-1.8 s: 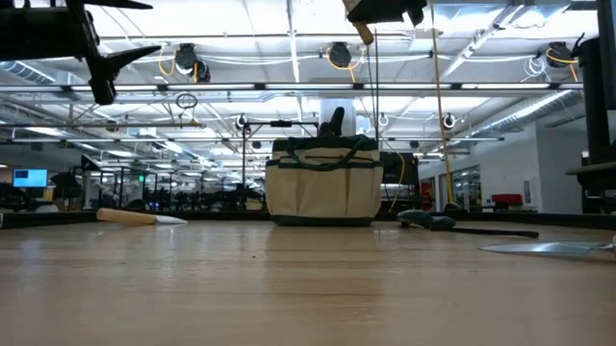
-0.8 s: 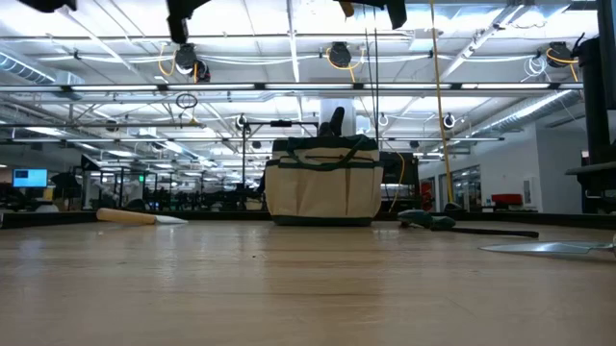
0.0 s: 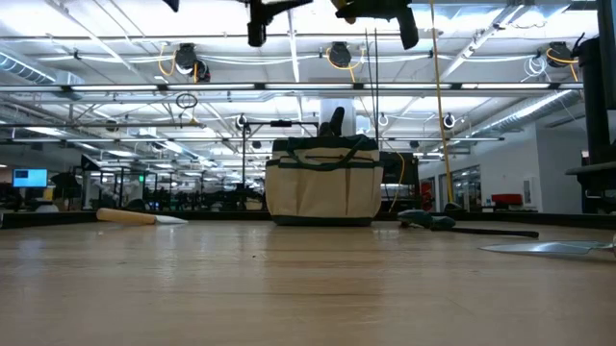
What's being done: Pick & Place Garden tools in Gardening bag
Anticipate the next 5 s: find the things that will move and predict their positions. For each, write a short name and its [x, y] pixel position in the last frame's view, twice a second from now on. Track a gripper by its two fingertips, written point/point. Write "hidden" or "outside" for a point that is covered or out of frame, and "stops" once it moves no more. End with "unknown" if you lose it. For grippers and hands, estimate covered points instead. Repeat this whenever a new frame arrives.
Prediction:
wooden-handled hand rake: hidden hidden [322, 1] [318, 5] [314, 3] [308, 13] [310, 25] [307, 32] [299, 39] [294, 53] [299, 69]
robot's left gripper: outside [324, 25]/outside [331, 26]/outside [336, 27]/outside [337, 24]/outside [335, 23]/[336, 12] [333, 31]/[334, 20] [329, 40]/[331, 29] [310, 45]/[313, 36] [303, 53]/[306, 47] [309, 67]/[312, 63]
robot's right gripper: [336, 12]/[335, 5] [338, 17]/[336, 10] [337, 23]/[335, 16] [330, 33]/[327, 25] [328, 29]/[325, 22] [328, 29]/[325, 20] [335, 39]/[331, 28] [356, 66]/[352, 58] [382, 78]/[380, 70] [397, 61]/[397, 56] [397, 60]/[398, 55]

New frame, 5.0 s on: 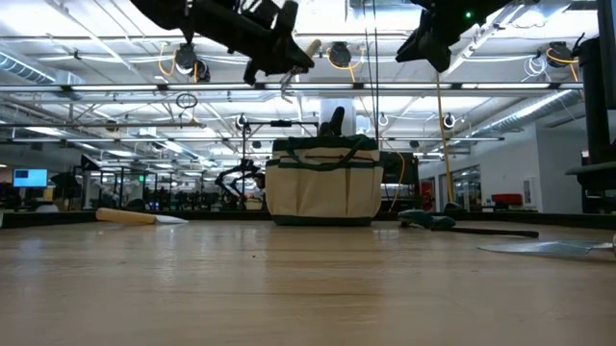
wooden-handled hand rake: [299, 69] [309, 86] [302, 95] [303, 97] [303, 100] [303, 102] [304, 103] [307, 107] [311, 113] stops
robot's left gripper: [309, 67]/[312, 63] [321, 87]/[323, 83] [314, 93]/[315, 89] [315, 92]/[315, 89] [315, 95]/[315, 92] [315, 99]/[315, 96] [317, 97]/[316, 94] [317, 105]/[316, 103] [327, 109]/[326, 106] [326, 114]/[325, 112] [327, 121]/[325, 118]

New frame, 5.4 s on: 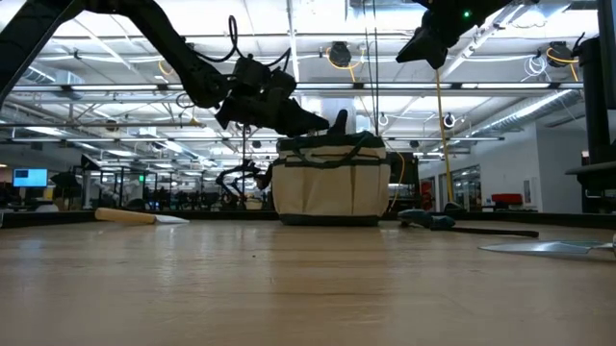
robot's left gripper: [329, 125]/[328, 122] [327, 120]/[327, 117] [302, 106]/[304, 103] [242, 129]/[247, 128] [199, 147]/[204, 147] [153, 179]/[161, 180] [139, 179]/[150, 180] [118, 187]/[127, 189] [107, 200]/[115, 203] stops

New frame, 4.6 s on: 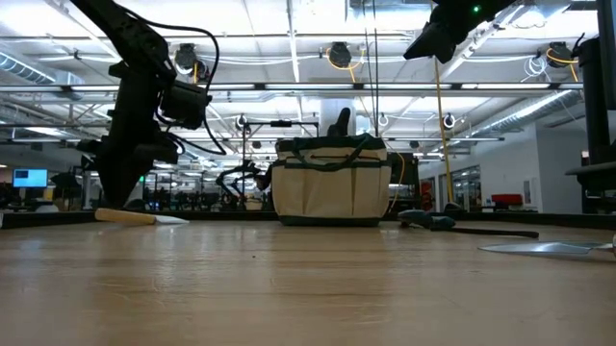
small wooden-handled trowel: [140, 218] [140, 218] [140, 218] [140, 218] [141, 218] [146, 217] [153, 203] [170, 149] [187, 95] [207, 46] [241, 17]
robot's left gripper: [106, 202]/[114, 203] [107, 202]/[114, 204] [102, 203]/[115, 206] [96, 219]/[110, 222] [105, 220]/[113, 222] [110, 221]/[114, 222] [118, 205]/[123, 204] [138, 144]/[143, 141] [154, 93]/[160, 87] [176, 42]/[182, 35] [219, 5]/outside
robot's right gripper: [405, 57]/[407, 53] [405, 57]/[407, 53] [405, 57]/[407, 53] [405, 57]/[407, 53] [405, 56]/[407, 52] [405, 56]/[407, 52] [405, 56]/[407, 52] [402, 52]/[404, 48] [369, 17]/[371, 14] [344, 25]/[347, 22] [312, 24]/[314, 20]

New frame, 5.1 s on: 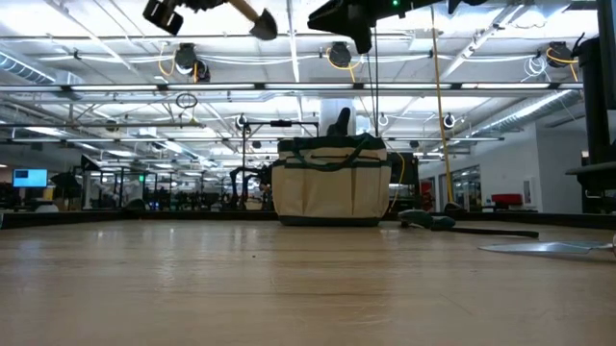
small wooden-handled trowel: [248, 12] [272, 13] [292, 12] [314, 16] [321, 17] [321, 22] [324, 29] [328, 39] [334, 56] [331, 57] [324, 39]
robot's left gripper: [226, 1]/outside outside outside outside outside outside [306, 11]/outside [300, 30]/outside [278, 70]/[286, 45] [269, 85]/[276, 66] [264, 51]/[269, 33]
robot's right gripper: [308, 23]/[309, 18] [302, 12]/[302, 4] [302, 14]/outside [306, 25]/[306, 9] [304, 28]/[303, 17] [304, 24]/[304, 18] [307, 30]/[308, 25] [314, 47]/[314, 43] [316, 58]/[317, 55] [315, 55]/[317, 56] [312, 19]/[314, 22]

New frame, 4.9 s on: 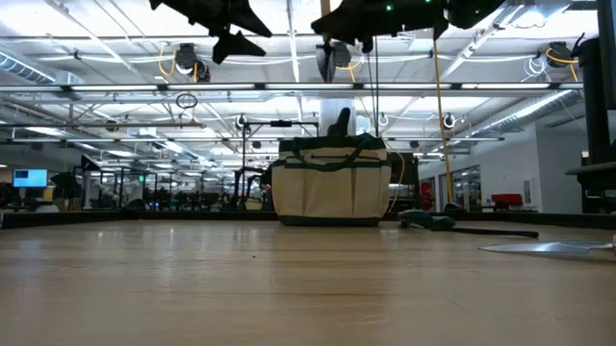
small wooden-handled trowel: [326, 37] [316, 47] [305, 58] [296, 87] [294, 101] [297, 107] [299, 111] [300, 109] [298, 111] [295, 120] [295, 131]
robot's left gripper: [265, 55]/[270, 37] [268, 31]/[271, 10] [241, 34]/[243, 11] [235, 37]/[235, 11] [235, 33]/[234, 6] [235, 32]/[234, 5] [235, 27]/outside [234, 24]/outside stops
robot's right gripper: [313, 26]/[314, 28] [309, 18]/[311, 22] [293, 46]/[295, 50] [284, 80]/[286, 83] [281, 90]/[283, 91] [284, 99]/[286, 100] [286, 104]/[289, 105] [284, 94]/[287, 95] [285, 104]/[288, 105] [282, 105]/[286, 106] [282, 108]/[287, 109]

